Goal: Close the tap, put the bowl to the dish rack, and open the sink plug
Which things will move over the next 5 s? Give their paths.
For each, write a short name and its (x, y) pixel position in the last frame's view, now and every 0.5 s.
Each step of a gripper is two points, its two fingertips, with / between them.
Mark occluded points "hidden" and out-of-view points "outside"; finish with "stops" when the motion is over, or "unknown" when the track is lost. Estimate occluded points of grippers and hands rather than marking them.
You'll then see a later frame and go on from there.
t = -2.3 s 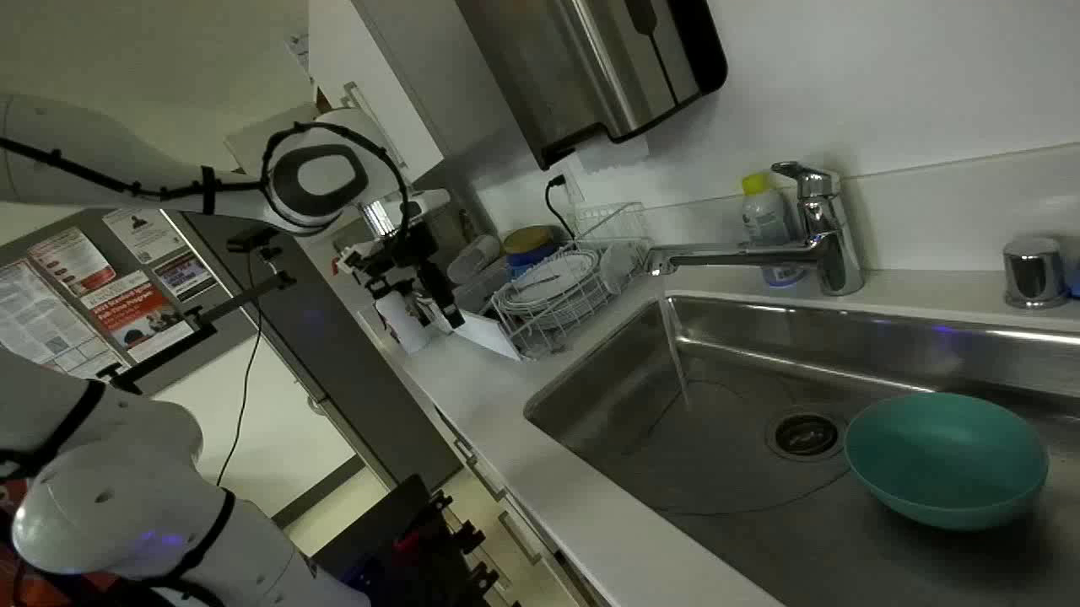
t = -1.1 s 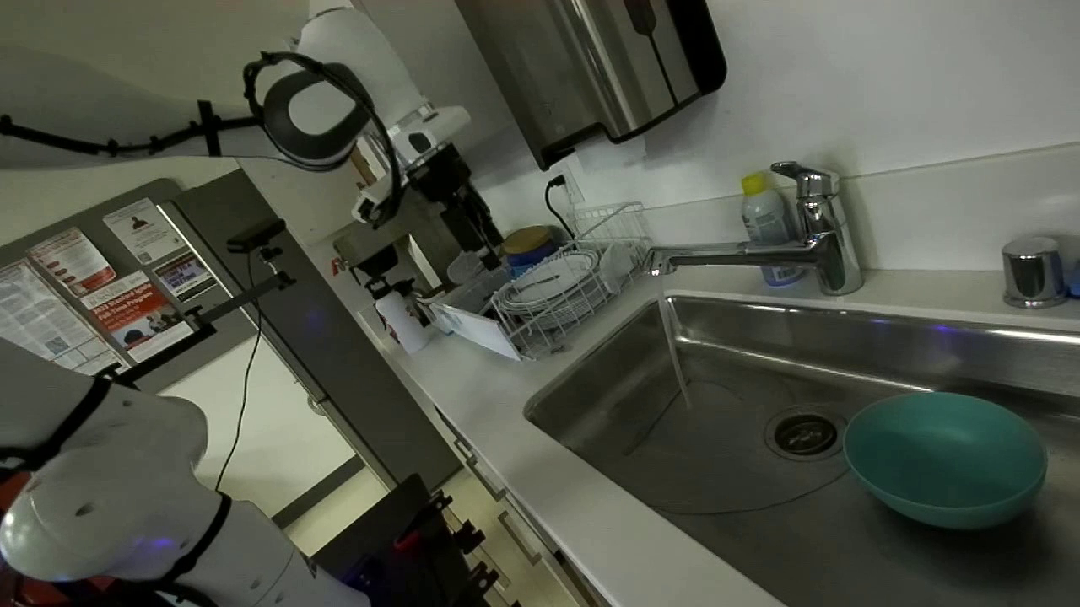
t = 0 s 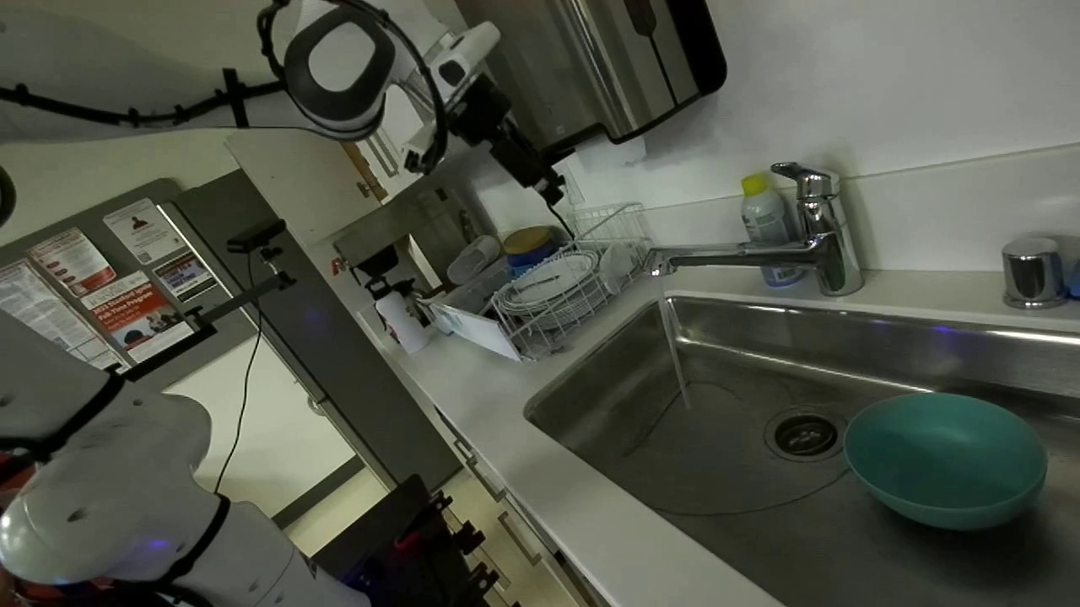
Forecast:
gripper: (558, 198)/(552, 180) (617, 164)/(601, 156) (615, 161)/(600, 153) (654, 113)/(626, 123) (712, 97)/(677, 114) (736, 113)/(724, 117) (739, 124)/(739, 124) (751, 134)/(751, 134) (780, 139)/(779, 139) (789, 145)/(788, 145) (785, 156)/(785, 156)

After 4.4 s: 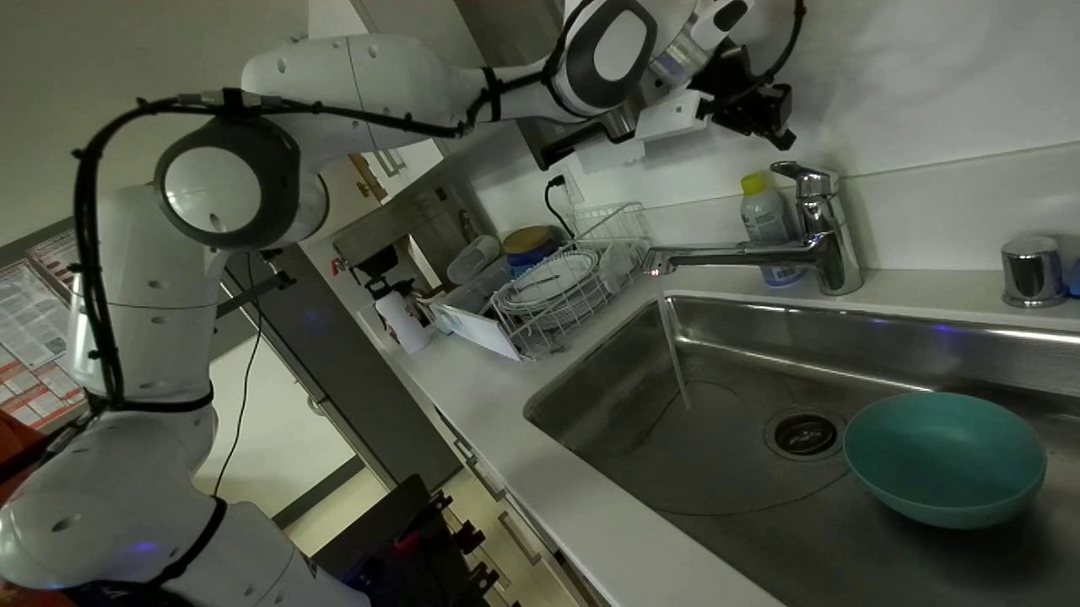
gripper: (788, 143)/(788, 143) (786, 156)/(786, 156) (783, 165)/(783, 165) (786, 188)/(786, 188) (787, 188)/(786, 188) (803, 168)/(802, 168) (827, 205)/(827, 205) (843, 273)/(834, 273) (858, 338)/(805, 334) (853, 341)/(781, 337) (854, 358)/(781, 351)

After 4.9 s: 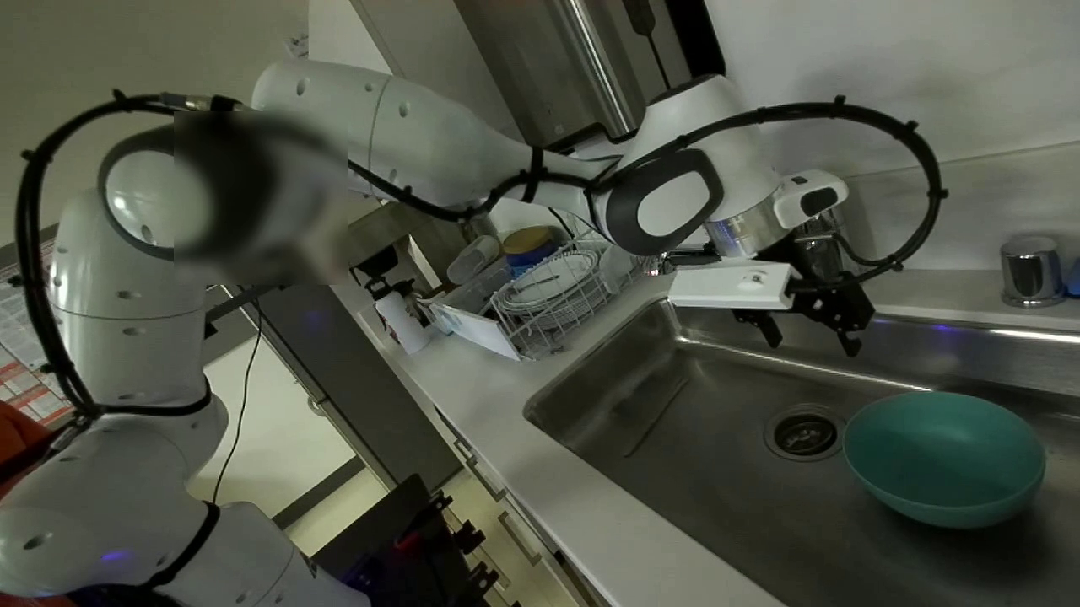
teal bowl: (945, 459) (945, 459) (945, 459) (945, 459) (948, 455) (950, 443) (905, 439) (861, 435) (822, 418) (787, 391) (719, 342)
gripper: (853, 348)/(781, 343) (857, 385)/(785, 375) (864, 411)/(794, 398) (880, 421)/(810, 406) (879, 426)/(844, 419) (874, 418)/(871, 418) (854, 418)/(850, 418) (796, 418)/(793, 418) (710, 418)/(707, 418) (702, 414)/(698, 414) (660, 348)/(657, 349)

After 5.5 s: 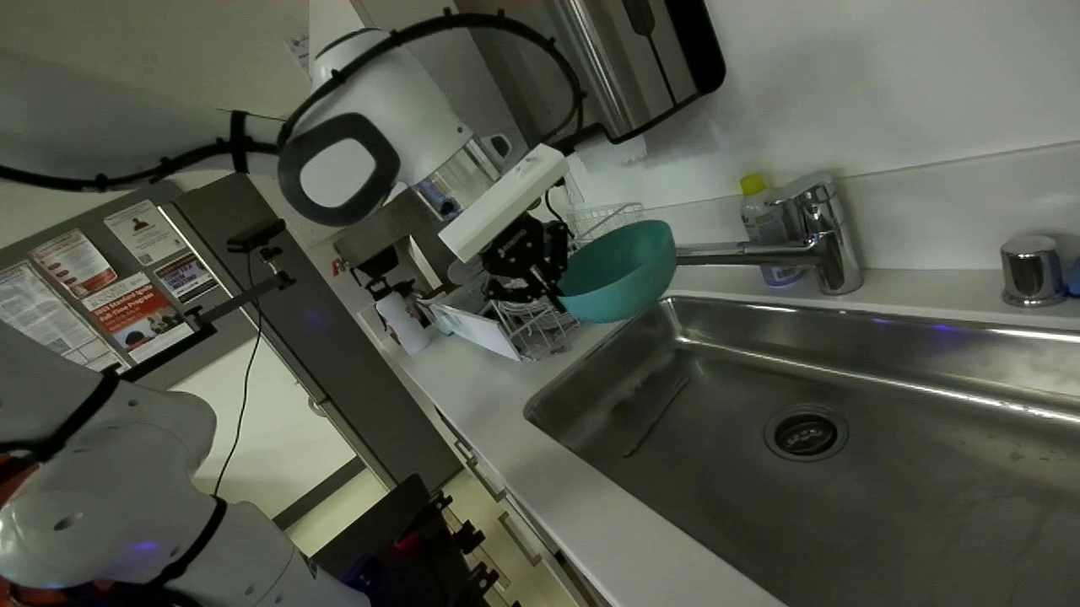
teal bowl: (616, 271) (552, 253) (548, 255) (515, 246) (481, 238) (473, 244) (466, 247) (462, 246) (478, 240) (501, 248) (518, 264)
gripper: (566, 305)/(564, 307) (514, 284)/(513, 286) (514, 285)/(512, 287) (491, 277)/(491, 278) (475, 262)/(475, 264) (472, 263)/(472, 264) (471, 263)/(471, 264) (461, 263)/(462, 264) (484, 254)/(484, 255) (511, 262)/(511, 263) (526, 281)/(527, 282)

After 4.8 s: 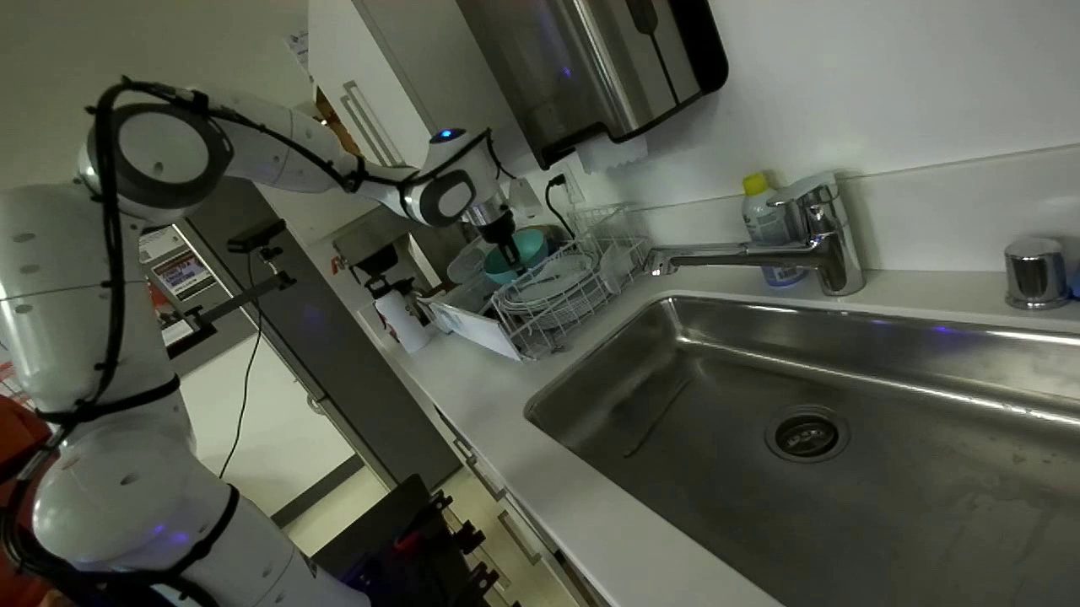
teal bowl: (516, 258) (521, 273) stops
gripper: (522, 273)/(523, 274) (528, 287)/(528, 288) (507, 271)/(513, 278) (475, 252)/(483, 265) (474, 232)/(474, 249) (484, 239)/(474, 262) (491, 257)/(479, 283) (515, 251)/(496, 280) (564, 276)/(526, 313) (573, 291)/(529, 327) (617, 301)/(566, 331)

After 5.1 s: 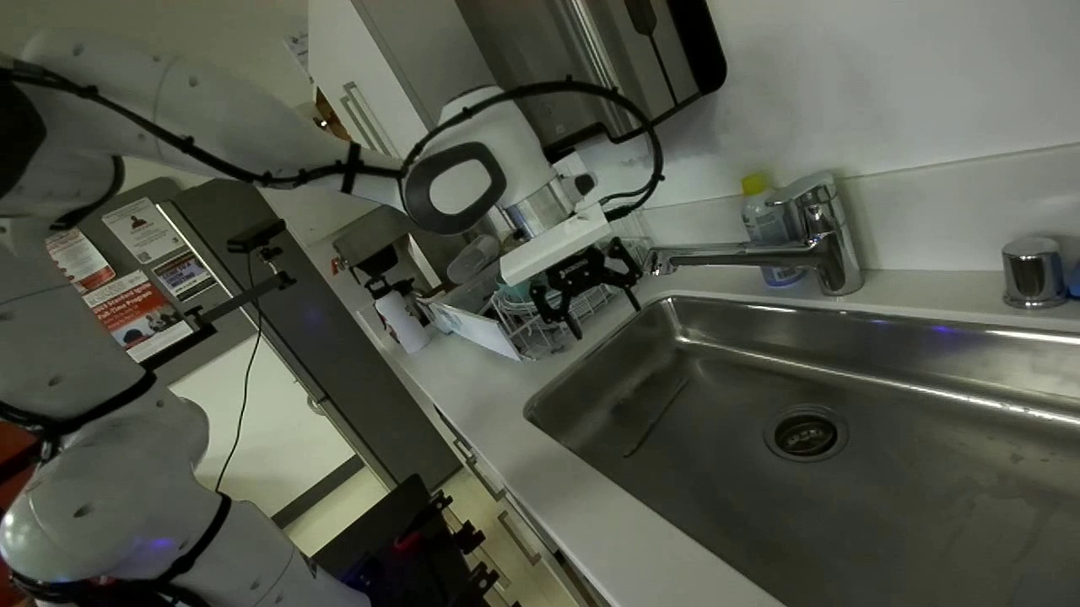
gripper: (635, 307)/(582, 334) (698, 332)/(644, 347) (741, 348)/(686, 354) (741, 351)/(687, 357) (764, 376)/(708, 379) (792, 398)/(734, 400) (800, 404)/(749, 409) (803, 412)/(758, 416) (807, 425)/(776, 426) (812, 432)/(782, 434) (814, 435)/(789, 436)

